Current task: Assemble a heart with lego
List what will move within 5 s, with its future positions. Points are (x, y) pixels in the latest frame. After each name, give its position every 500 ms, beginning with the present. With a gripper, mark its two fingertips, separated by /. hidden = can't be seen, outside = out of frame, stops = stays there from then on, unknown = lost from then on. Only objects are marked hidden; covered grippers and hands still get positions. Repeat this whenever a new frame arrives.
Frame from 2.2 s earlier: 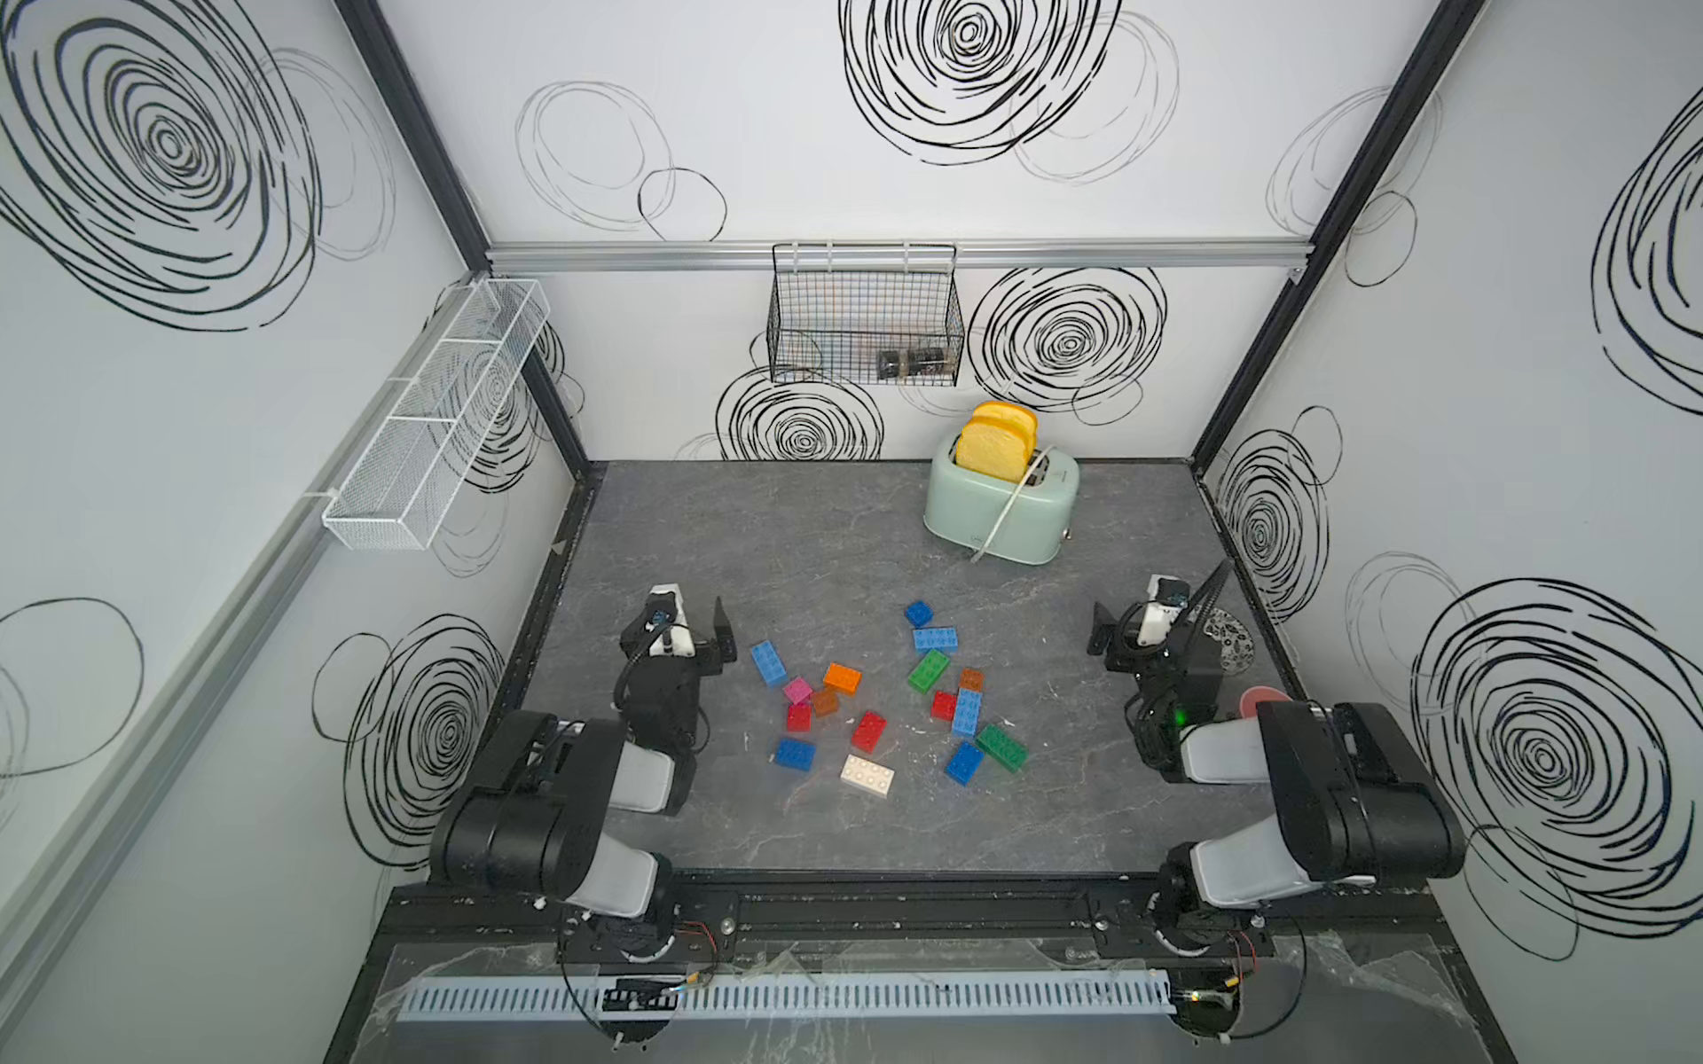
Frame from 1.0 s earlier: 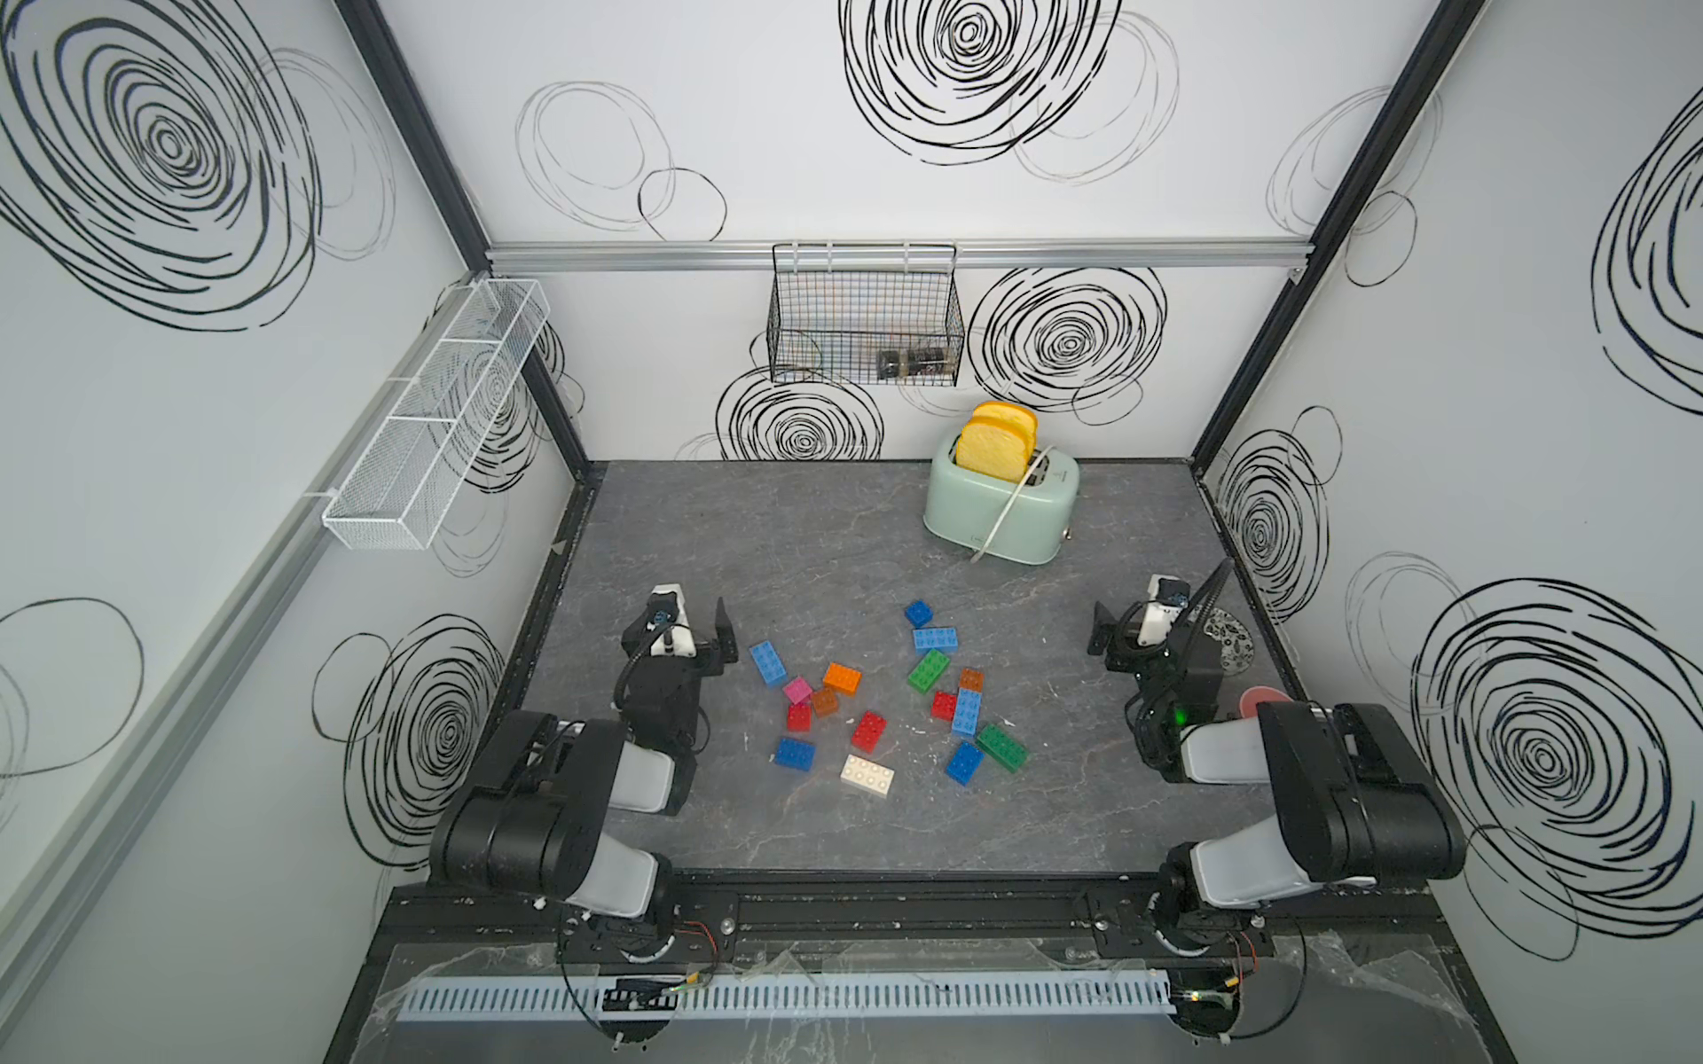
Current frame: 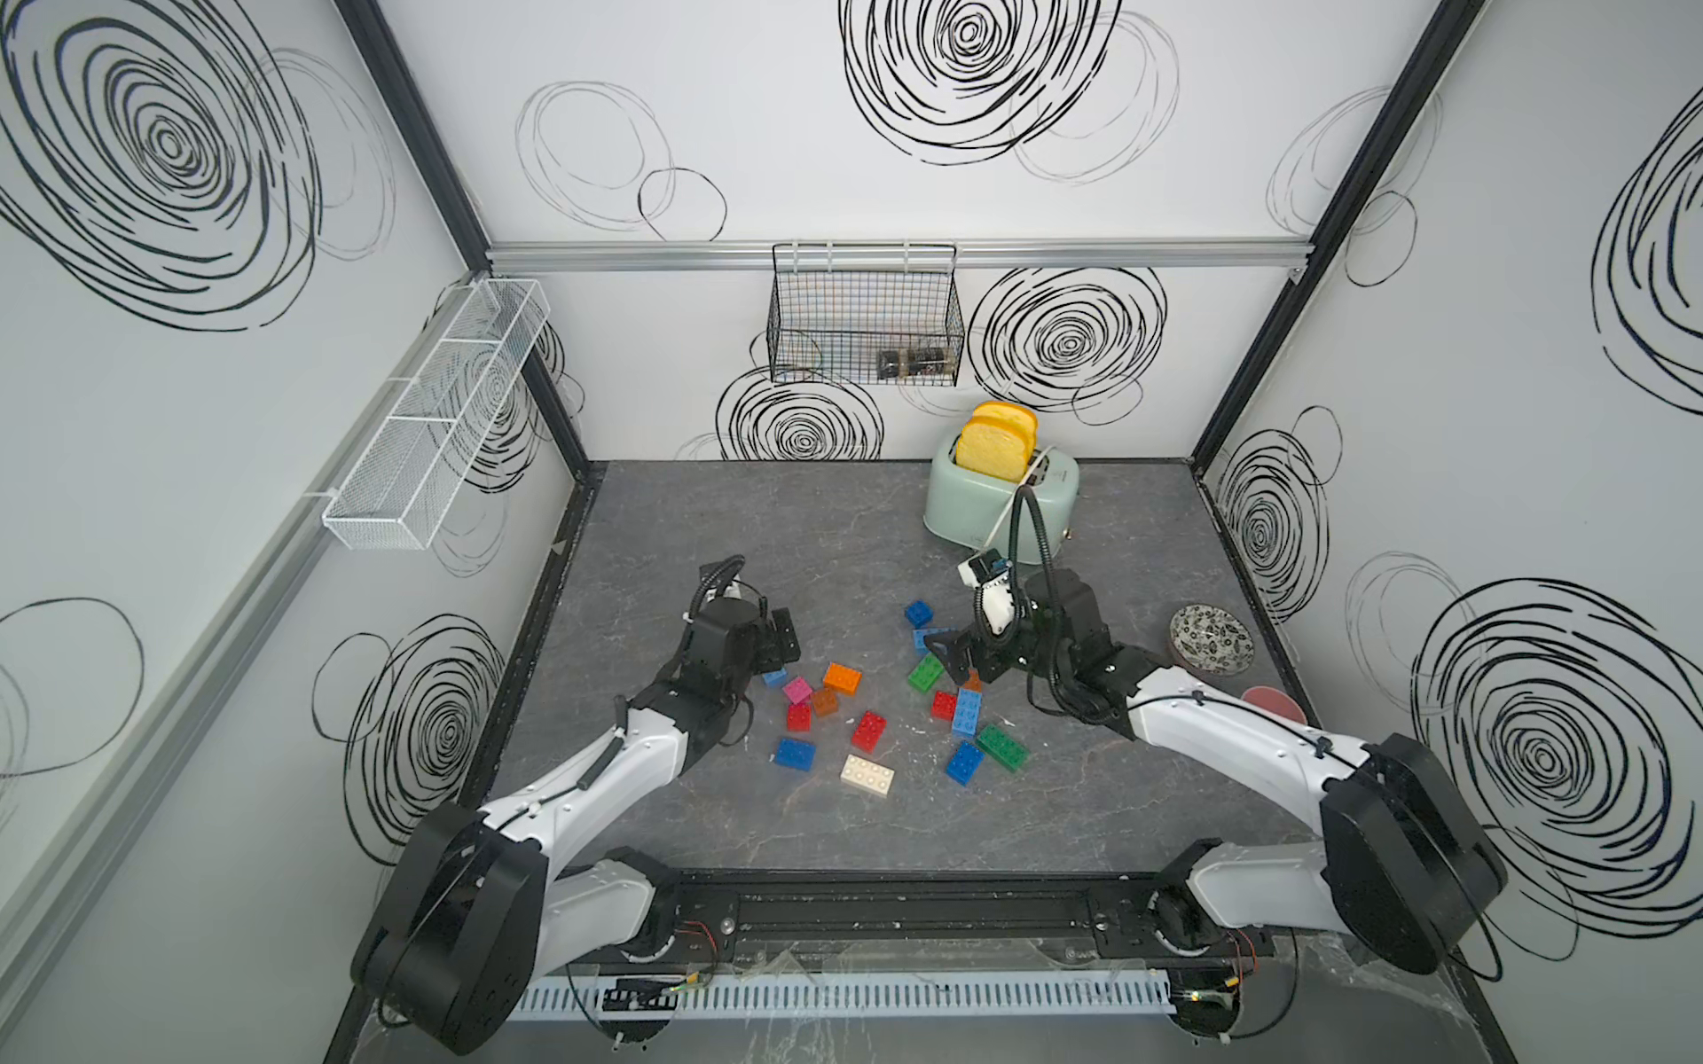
white lego brick: (868, 774) (868, 774) (868, 774) hidden hidden hidden (899, 724) stops
long red lego brick: (868, 729) (868, 729) (868, 729) (849, 718) (858, 697) (868, 676) stops
left gripper: (753, 609)/(790, 617) (764, 668)/(796, 676) (774, 681)/(801, 700) (772, 684)/(793, 705) (778, 690)/(804, 708) (785, 697)/(814, 710) (788, 700)/(817, 713) (785, 702)/(813, 713) (798, 696)/(824, 709) (851, 739)/(878, 750) (851, 741)/(881, 753)
right gripper: (926, 641)/(953, 678) (884, 745)/(918, 779) (862, 779)/(897, 817) (849, 750)/(881, 782) (859, 731)/(890, 762) (870, 713)/(899, 742) (878, 718)/(913, 753) (882, 716)/(919, 751) (890, 709)/(927, 746) (910, 694)/(947, 734) (915, 698)/(951, 739)

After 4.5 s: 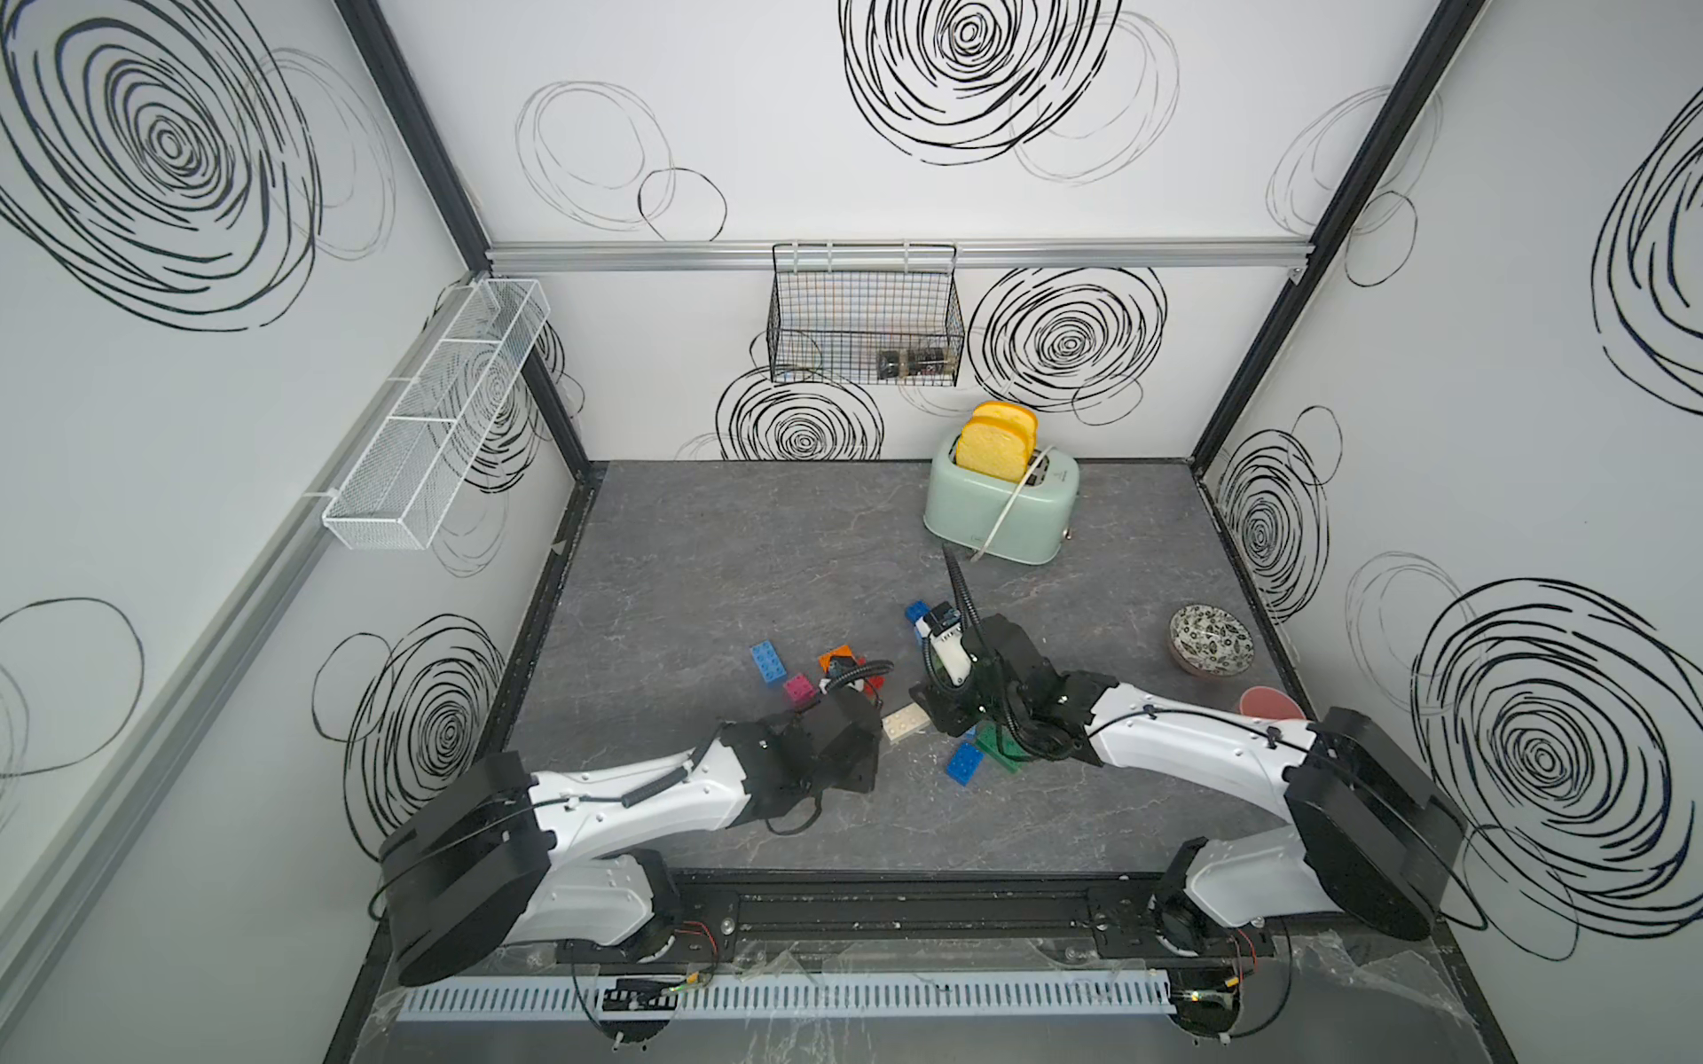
left gripper: (851, 739)/(878, 750) (851, 741)/(881, 753) (851, 742)/(884, 755) (826, 729)/(852, 748) (805, 718)/(826, 742) (800, 717)/(820, 741) (795, 716)/(814, 740) stops
right gripper: (910, 694)/(947, 734) (915, 698)/(951, 739) (921, 702)/(955, 745) (907, 730)/(942, 767) (895, 750)/(929, 782) (885, 739)/(914, 769) (875, 727)/(900, 755) (865, 720)/(887, 747) (852, 730)/(879, 756) (838, 741)/(871, 765) (833, 745)/(868, 769)

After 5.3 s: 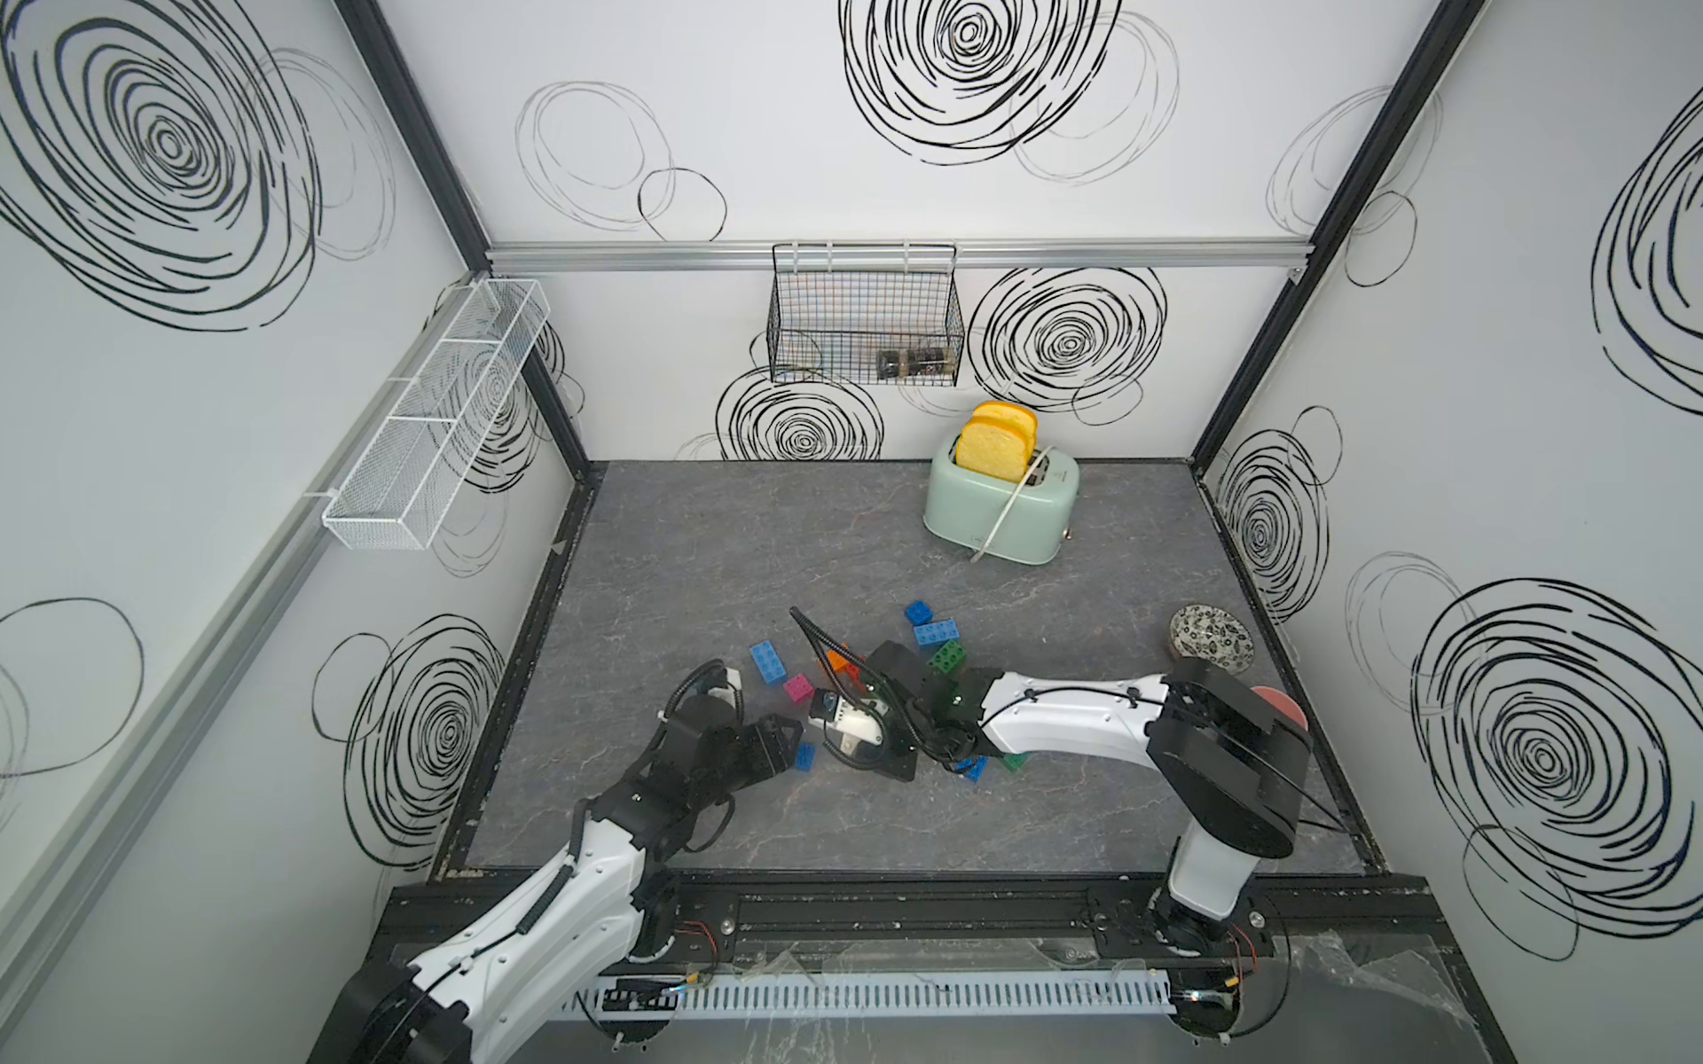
left gripper: (785, 716)/(804, 739) (785, 716)/(804, 739) (785, 716)/(804, 739) (785, 716)/(804, 739) (786, 715)/(804, 738) (787, 713)/(804, 735) (794, 704)/(810, 726) (808, 715)/(822, 736) (812, 718)/(825, 739) stops
right gripper: (833, 745)/(868, 769) (822, 739)/(857, 763) (820, 739)/(854, 763) (831, 743)/(862, 768) (849, 747)/(873, 775) (849, 747)/(875, 779) (857, 724)/(890, 747) (868, 684)/(896, 710) (856, 673)/(882, 698) (847, 672)/(871, 696) (859, 686)/(885, 710)

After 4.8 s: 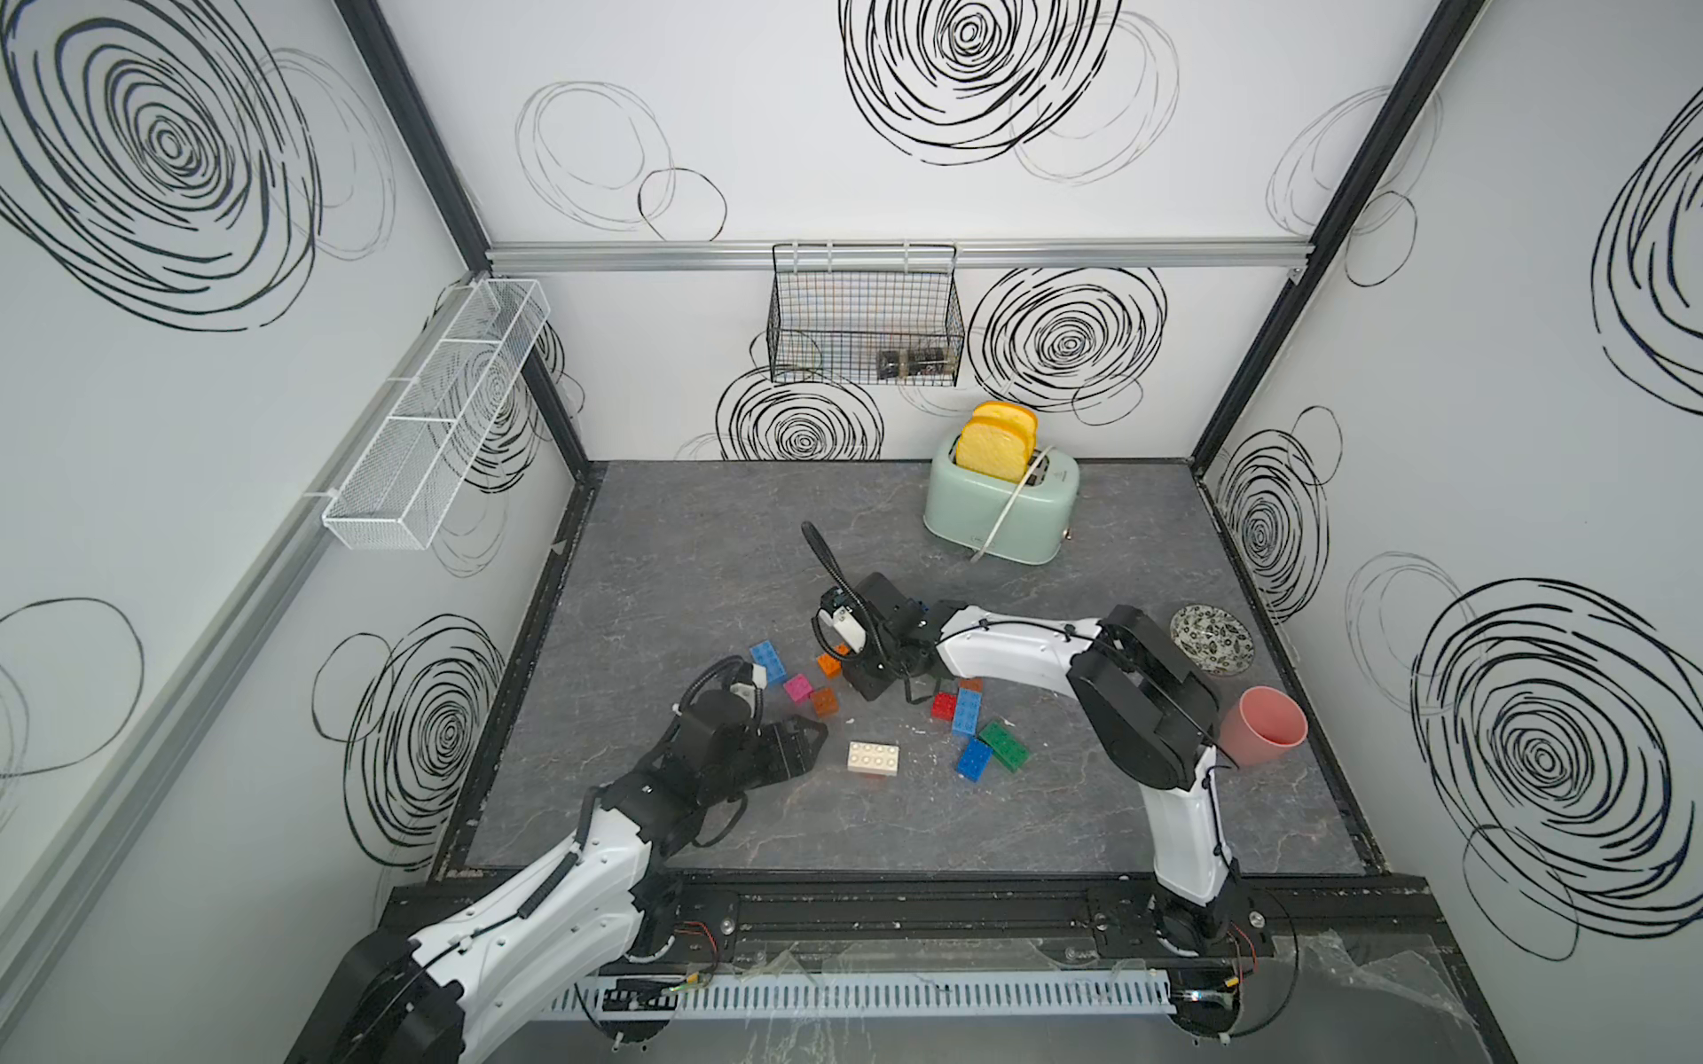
left gripper: (812, 718)/(825, 739) (831, 731)/(840, 755) (848, 737)/(853, 762) (827, 722)/(835, 747) (829, 727)/(837, 751) (857, 745)/(860, 769) stops
right gripper: (849, 676)/(873, 700) (875, 702)/(903, 726) (891, 727)/(920, 751) (894, 737)/(923, 761) (888, 744)/(918, 766) (880, 753)/(909, 775) stops

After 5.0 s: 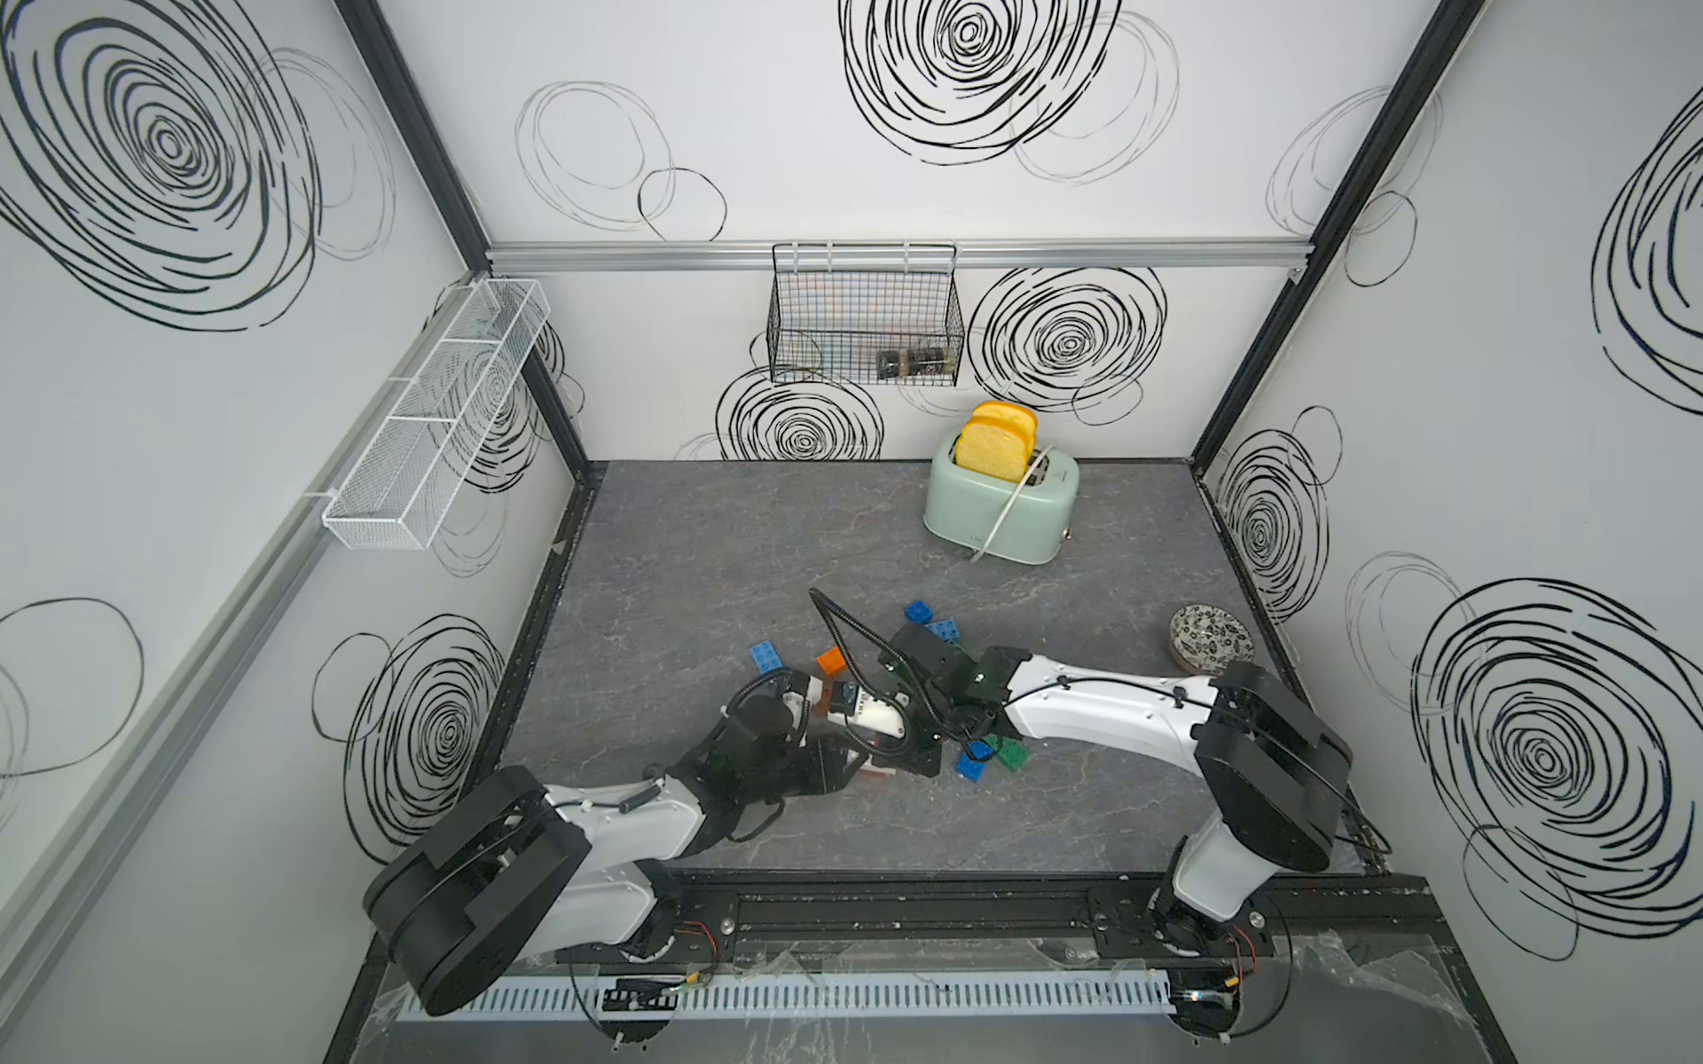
blue lego brick: hidden hidden hidden hidden hidden hidden (774, 739) (771, 736) (769, 734) (772, 734) (815, 717)
left gripper: (862, 742)/(862, 769) (838, 730)/(843, 755) (814, 718)/(825, 742) (810, 714)/(821, 738) (794, 707)/(805, 731) (768, 696)/(780, 722) (742, 686)/(755, 712) (729, 684)/(744, 710) (721, 684)/(737, 710) (724, 686)/(740, 713) (767, 686)/(782, 711)
right gripper: (873, 747)/(899, 771) (870, 747)/(897, 771) (868, 747)/(894, 771) (866, 751)/(894, 775) (849, 751)/(879, 774) (822, 747)/(855, 771) (796, 743)/(830, 767) (774, 735)/(805, 760) (761, 729)/(790, 755) (766, 729)/(790, 755) (812, 714)/(836, 740)

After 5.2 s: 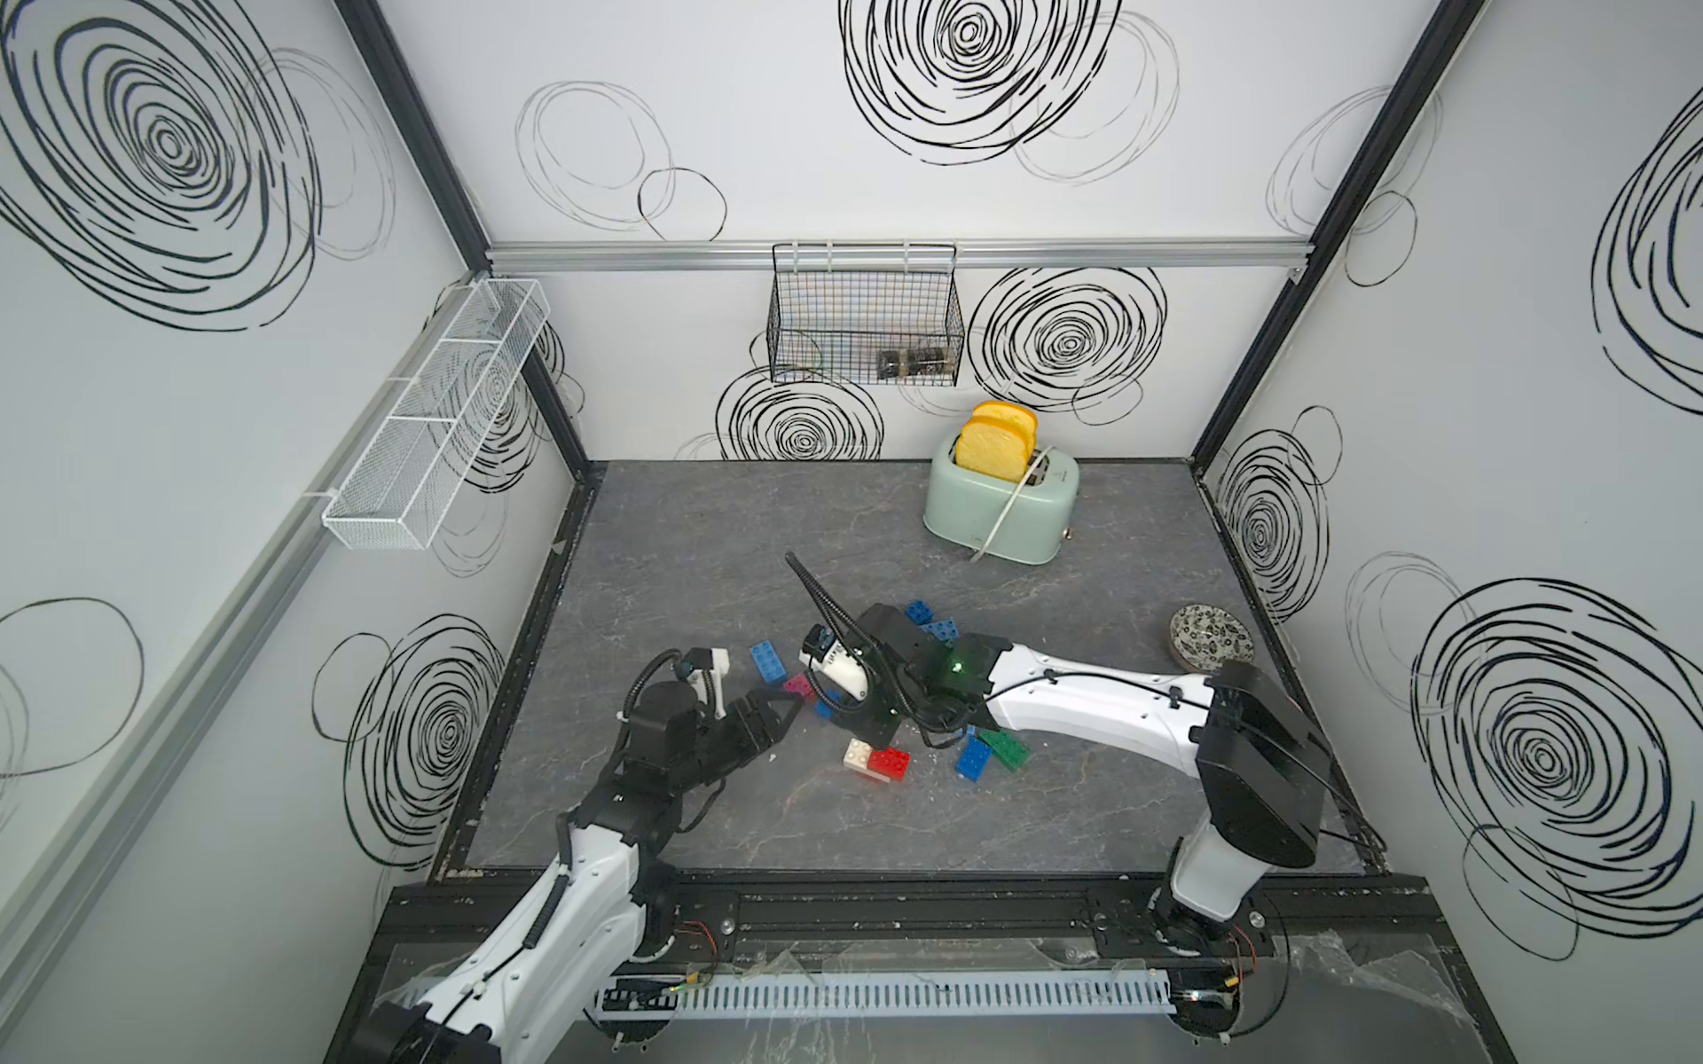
blue lego brick: (833, 710) (846, 734) (849, 739) (853, 739) (858, 739) (865, 737) (871, 737) (873, 735) (877, 742) (855, 755) (840, 762)
left gripper: (785, 686)/(798, 710) (806, 710)/(820, 734) (812, 716)/(825, 739) (813, 716)/(827, 739) (824, 722)/(836, 746) (840, 733)/(849, 757) (853, 738)/(859, 762) (854, 738)/(861, 762) (830, 721)/(840, 743) (805, 711)/(816, 733) (795, 710)/(805, 736)
right gripper: (830, 708)/(854, 734) (843, 737)/(868, 766) (846, 742)/(870, 771) (850, 742)/(874, 771) (855, 742)/(879, 771) (860, 742)/(884, 771) (867, 739)/(891, 768) (869, 737)/(892, 766) (871, 745)/(895, 772) (852, 754)/(875, 783) (840, 760)/(862, 789)

